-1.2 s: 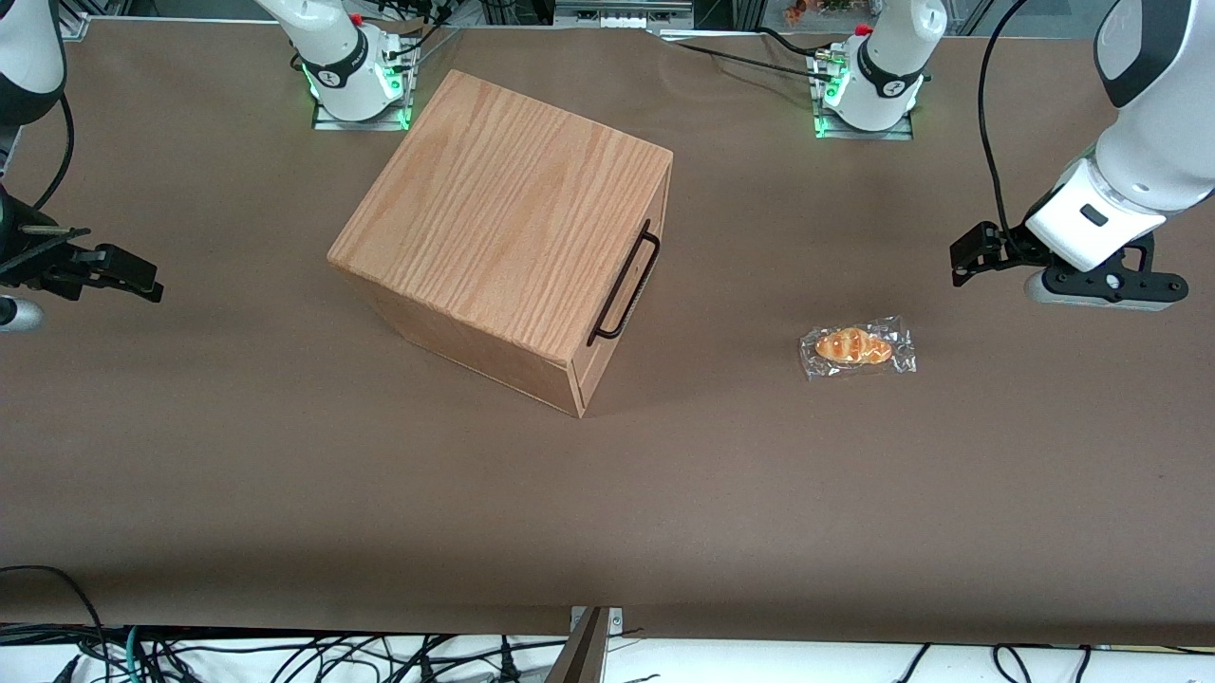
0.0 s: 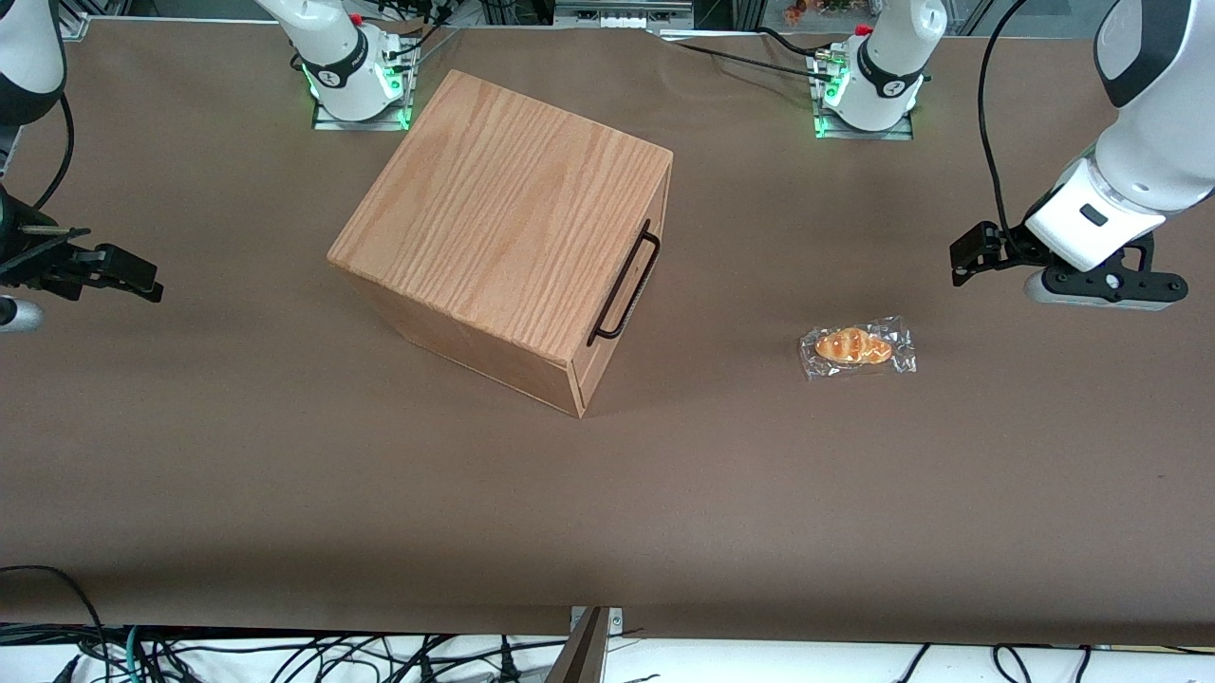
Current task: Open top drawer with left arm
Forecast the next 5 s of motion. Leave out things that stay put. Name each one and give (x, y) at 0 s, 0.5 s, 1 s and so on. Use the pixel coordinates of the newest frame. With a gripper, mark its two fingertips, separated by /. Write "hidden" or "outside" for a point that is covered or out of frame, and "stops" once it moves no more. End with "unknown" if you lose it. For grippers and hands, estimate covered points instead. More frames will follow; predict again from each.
wooden top drawer with black handle: (537, 243) (537, 243) (537, 243) (537, 243) (537, 243) (537, 243) (537, 243) (537, 243) (537, 243) (537, 243) (570, 257)
gripper: (957, 279)/(1031, 284) (955, 279)/(1030, 284) (953, 278)/(1028, 284) (947, 274)/(1021, 280) (820, 255)/(882, 273) (686, 256)/(742, 284) (645, 273)/(696, 304) (628, 276)/(678, 308) (627, 283)/(676, 314) (629, 286)/(675, 317) (651, 296)/(698, 328)

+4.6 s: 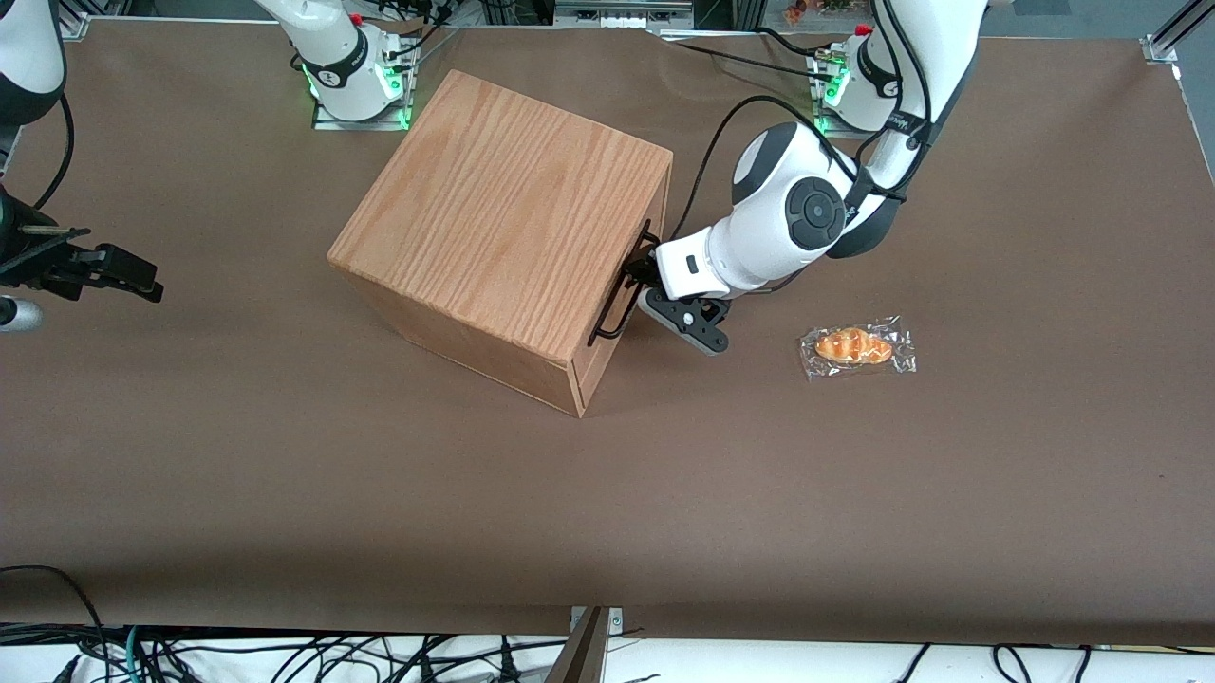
wooden top drawer with black handle: (537, 243) (575, 259) (609, 273) (631, 282) (647, 289) (657, 293) (663, 296) stops
gripper: (629, 285)/(675, 317) (658, 298)/(705, 330) (698, 315)/(747, 343) (724, 323)/(774, 350) (738, 328)/(788, 354) (749, 332)/(799, 359) (755, 334)/(805, 361) (760, 336)/(810, 363) (760, 334)/(810, 361) (764, 316)/(815, 345) (844, 284)/(901, 315)

